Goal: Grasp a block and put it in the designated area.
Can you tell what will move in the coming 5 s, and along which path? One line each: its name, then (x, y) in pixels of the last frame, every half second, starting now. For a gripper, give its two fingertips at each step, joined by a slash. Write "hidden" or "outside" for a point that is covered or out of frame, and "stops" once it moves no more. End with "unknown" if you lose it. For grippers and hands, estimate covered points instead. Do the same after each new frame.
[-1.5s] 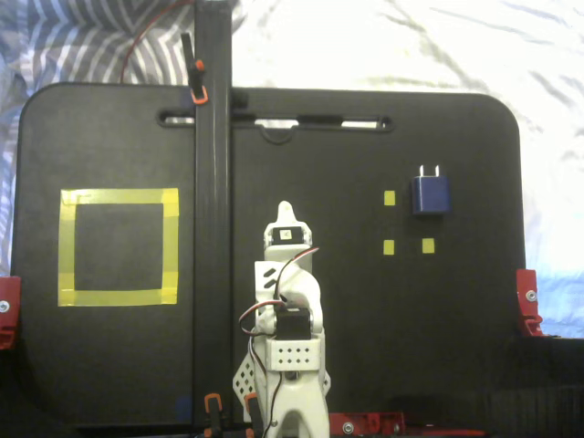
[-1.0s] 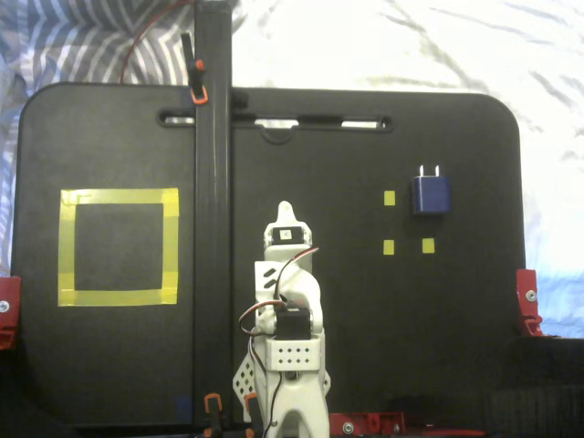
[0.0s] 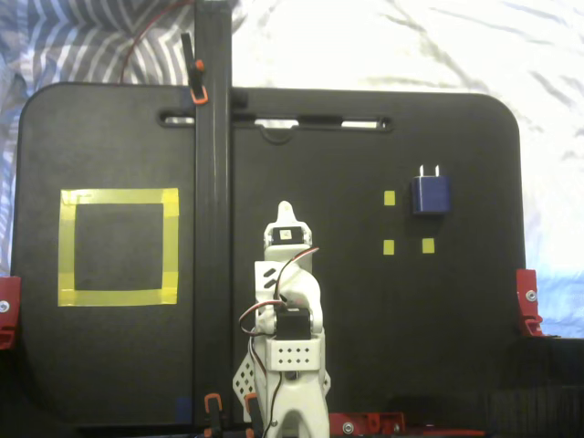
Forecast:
white robot gripper: (285, 203)/(285, 208) (285, 203)/(285, 208) (285, 203)/(285, 208) (285, 203)/(285, 208) (285, 203)/(285, 208) (284, 201)/(284, 207) (291, 188)/(291, 194) (307, 157)/(308, 163) (324, 141)/(327, 146) (353, 162)/(359, 165) (395, 180)/(402, 183)

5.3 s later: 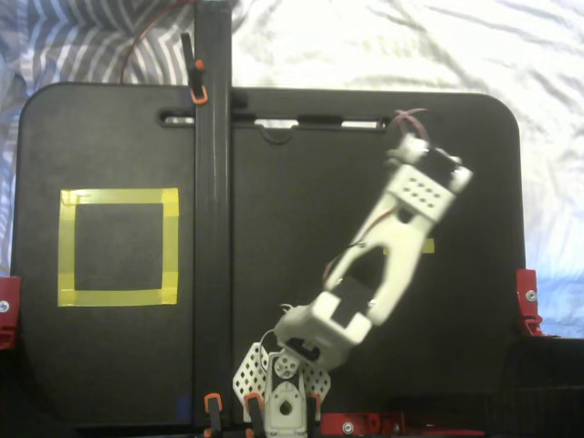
white robot gripper: (413, 182)/(421, 183) (440, 191)/(447, 193) (425, 191)/(452, 196) (409, 192)/(454, 197) (401, 194)/(452, 198) (397, 195)/(450, 199) (403, 194)/(450, 198) (406, 190)/(444, 194) (391, 181)/(430, 185) (376, 172)/(416, 177) (322, 159)/(362, 160)

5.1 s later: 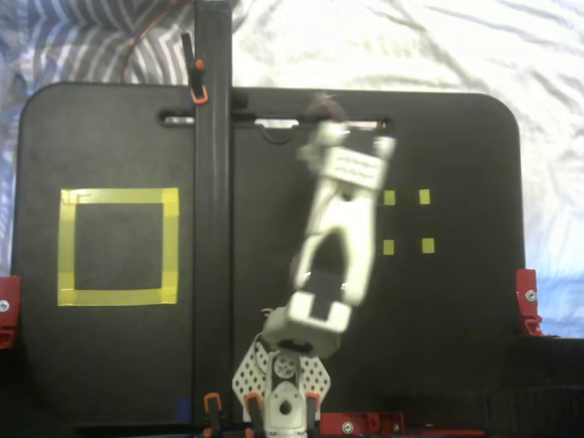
white robot gripper: (306, 156)/(346, 156) (242, 163)/(281, 155) (174, 203)/(208, 182) (128, 241)/(156, 214) (116, 252)/(141, 224) (118, 256)/(142, 231) (118, 256)/(142, 231) (112, 259)/(142, 231) (107, 259)/(141, 228) (108, 252)/(141, 220) (111, 249)/(141, 216)

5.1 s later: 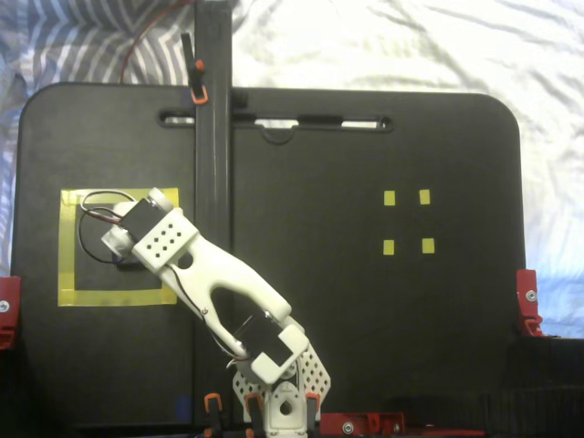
white robot gripper: (111, 248)/(141, 215) (120, 230)/(140, 205) (184, 138)/(193, 137) (226, 104)/(231, 109) (257, 89)/(258, 96) (266, 113)/(267, 119) (273, 150)/(274, 155) (276, 163)/(276, 169) (279, 179)/(279, 184) (281, 187)/(281, 193) (283, 196)/(283, 201)

